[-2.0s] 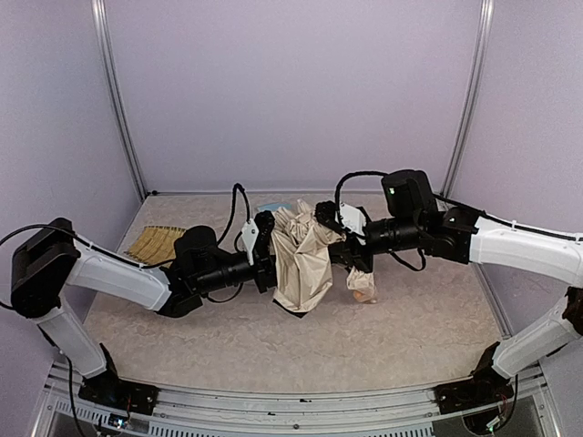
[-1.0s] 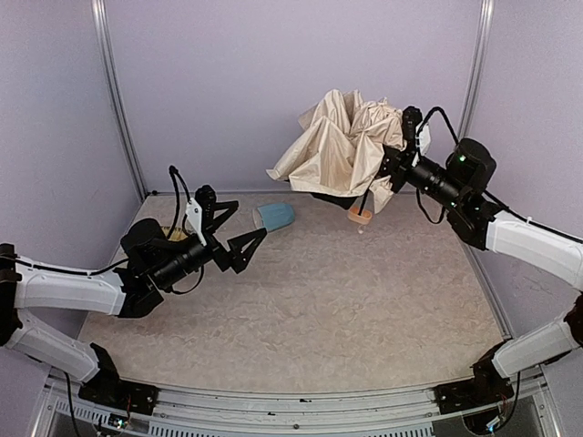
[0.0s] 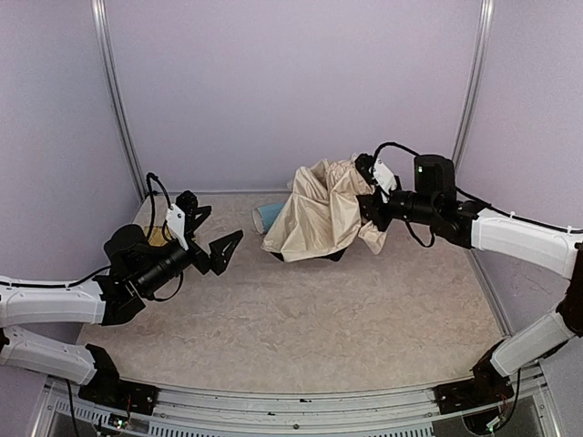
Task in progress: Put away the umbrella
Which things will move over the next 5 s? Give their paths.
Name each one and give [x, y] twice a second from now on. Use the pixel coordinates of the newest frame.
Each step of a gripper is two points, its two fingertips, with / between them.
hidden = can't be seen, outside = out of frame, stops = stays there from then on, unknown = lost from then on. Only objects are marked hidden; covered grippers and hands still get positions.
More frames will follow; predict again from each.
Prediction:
beige folding umbrella: [326, 210] [351, 220] [323, 289] [322, 301] [322, 301] [322, 301] [322, 301] [322, 289] [321, 285] [320, 291] [319, 297]
robot's left gripper: [211, 208]/[241, 232] [212, 211]/[242, 235] [215, 216]/[244, 239] [225, 226]/[253, 251] [272, 230]/[297, 257] [294, 244]/[316, 274] [289, 239]/[311, 268] [262, 230]/[286, 257] [270, 226]/[294, 257] [309, 192]/[322, 213] [311, 236]/[311, 237]
robot's right gripper: [348, 201]/[354, 192] [385, 165]/[393, 155] [318, 312]/[318, 298] [302, 317]/[295, 273] [364, 202]/[383, 195] [352, 225]/[369, 224] [359, 233]/[359, 233] [334, 161]/[334, 161] [314, 158]/[314, 158] [307, 183]/[307, 183] [329, 240]/[330, 201]

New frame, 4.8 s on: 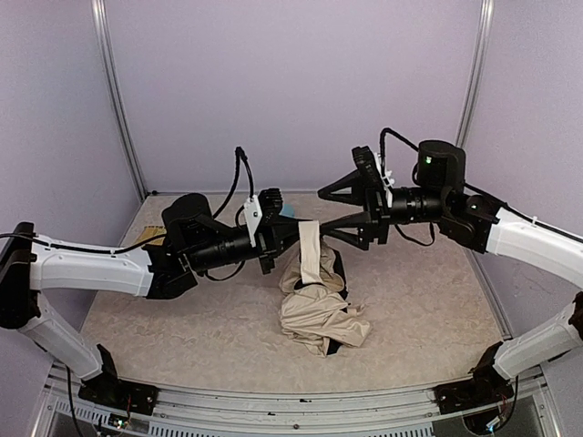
robot's left gripper: [314, 225]/[314, 226] [301, 268]/[301, 269] [304, 305]/[304, 306] [307, 304]/[307, 304] [313, 356]/[313, 357] [305, 368]/[305, 368] [298, 341]/[296, 374] [263, 267]/[277, 309] [302, 239]/[324, 270] [308, 244]/[328, 270] [299, 218]/[325, 237]
robot's right gripper: [320, 229]/[319, 196] [319, 272]/[325, 246] [318, 311]/[327, 297] [324, 266]/[338, 254] [338, 247]/[356, 231] [311, 239]/[323, 228] [312, 248]/[312, 248] [316, 282]/[316, 282] [330, 344]/[330, 344] [329, 338]/[330, 329] [340, 282]/[345, 274]

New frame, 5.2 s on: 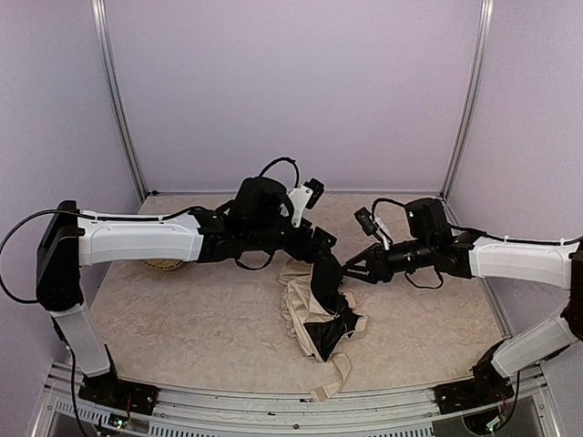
beige folding umbrella: [321, 305] [321, 305] [322, 310] [322, 308] [322, 313] [322, 320] [322, 319] [322, 320] [324, 314] [358, 241] [366, 152]
robot's left gripper: [311, 228]/[335, 242] [315, 264]/[324, 269] [360, 268]/[360, 268] [349, 263]/[349, 263] [347, 273]/[347, 273] [356, 347]/[356, 347] [347, 349]/[347, 359] [316, 275]/[323, 318] [294, 253]/[311, 289] [282, 244]/[303, 276] [261, 229]/[286, 257]
robot's right gripper: [342, 271]/[347, 266] [335, 286]/[337, 284] [313, 274]/[313, 274] [296, 253]/[297, 252] [350, 258]/[357, 259] [338, 217]/[350, 207] [311, 313]/[319, 284] [315, 330]/[323, 300] [314, 313]/[317, 303] [348, 249]/[353, 240] [372, 131]/[380, 121]

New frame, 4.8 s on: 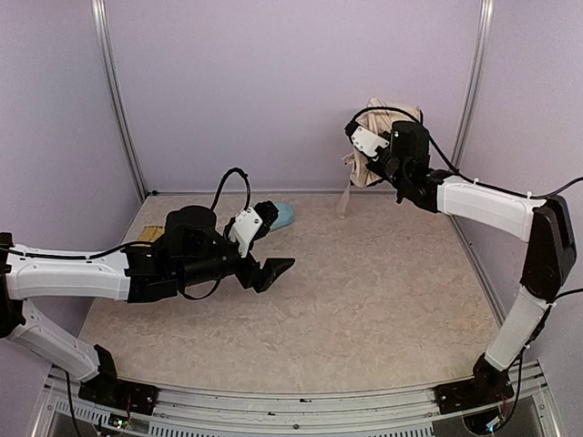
beige folding umbrella: [383, 145] [338, 163] [319, 169] [318, 166] [326, 167] [328, 178] [321, 194] [320, 195] [331, 189] [333, 182] [335, 174]
robot's left gripper: [269, 231]/[293, 261] [260, 234]/[284, 263] [287, 244]/[303, 283] [318, 259]/[322, 277] [309, 261]/[317, 292] [227, 176]/[255, 217] [301, 211]/[301, 212] [316, 208]/[327, 225] [259, 217]/[282, 253] [292, 263]/[300, 304] [324, 295]/[323, 306]
robot's right gripper: [374, 145]/[381, 136] [347, 155]/[352, 142] [338, 171]/[339, 155] [338, 168]/[339, 151] [345, 165]/[347, 150] [356, 174]/[357, 156] [331, 206]/[329, 188] [319, 192]/[321, 176] [350, 185]/[351, 167] [354, 170]/[356, 152] [353, 169]/[355, 152]

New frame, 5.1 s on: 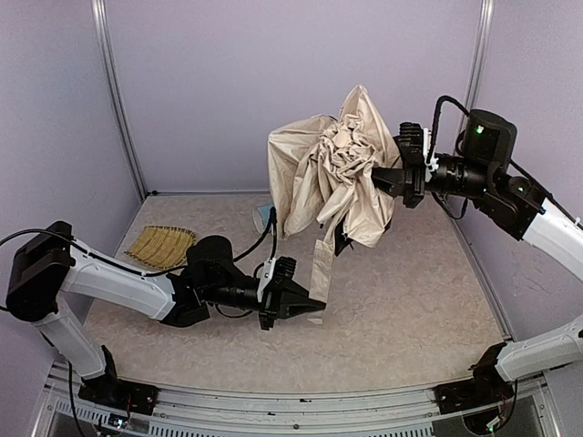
beige folding umbrella: [335, 173] [325, 186] [313, 245] [306, 300] [308, 339] [306, 347] [308, 341] [308, 338] [308, 337] [314, 298] [316, 297]
robot's left gripper: [325, 304]/[325, 305] [290, 243]/[290, 244] [290, 217]/[291, 217] [297, 236]/[297, 236] [294, 243]/[299, 259] [232, 173]/[262, 194] [277, 282]/[286, 332] [295, 324]/[294, 366] [298, 302]/[303, 340] [260, 278]/[277, 317] [271, 270]/[288, 305]
robot's right gripper: [353, 168]/[355, 151] [338, 193]/[341, 176] [315, 268]/[315, 253] [300, 321]/[298, 308] [302, 361]/[299, 350] [301, 361]/[299, 352] [300, 348]/[297, 344] [300, 345]/[297, 342] [301, 342]/[300, 338] [309, 298]/[312, 289] [306, 302]/[308, 290]

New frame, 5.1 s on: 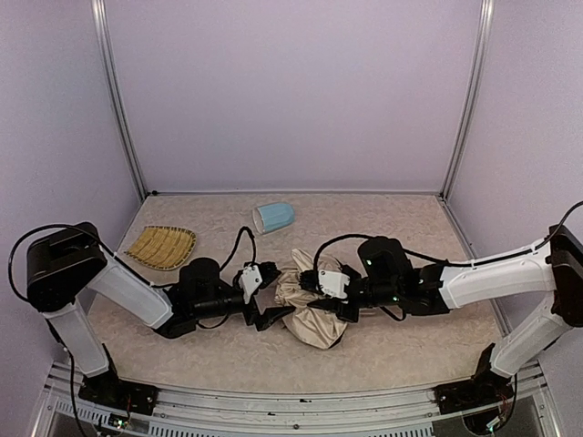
beige folding umbrella: [316, 300] [316, 295] [313, 298] [310, 306] [309, 307] [308, 306] [304, 308] [302, 301] [328, 275] [351, 194] [320, 269]
robot's left gripper: [280, 273]/[294, 307] [297, 287]/[300, 301] [295, 301]/[296, 305] [293, 309]/[293, 313] [290, 308]/[291, 312] [292, 309]/[292, 313] [290, 310]/[290, 314] [287, 302]/[288, 306] [263, 250]/[278, 289] [240, 239]/[264, 275] [236, 242]/[261, 277]
robot's right gripper: [308, 304]/[310, 292] [308, 301]/[309, 288] [319, 302]/[326, 255] [292, 286]/[294, 270] [312, 314]/[305, 276] [312, 303]/[304, 264] [301, 337]/[293, 297] [295, 316]/[293, 298] [325, 283]/[329, 269] [343, 203]/[350, 192] [311, 304]/[313, 292]

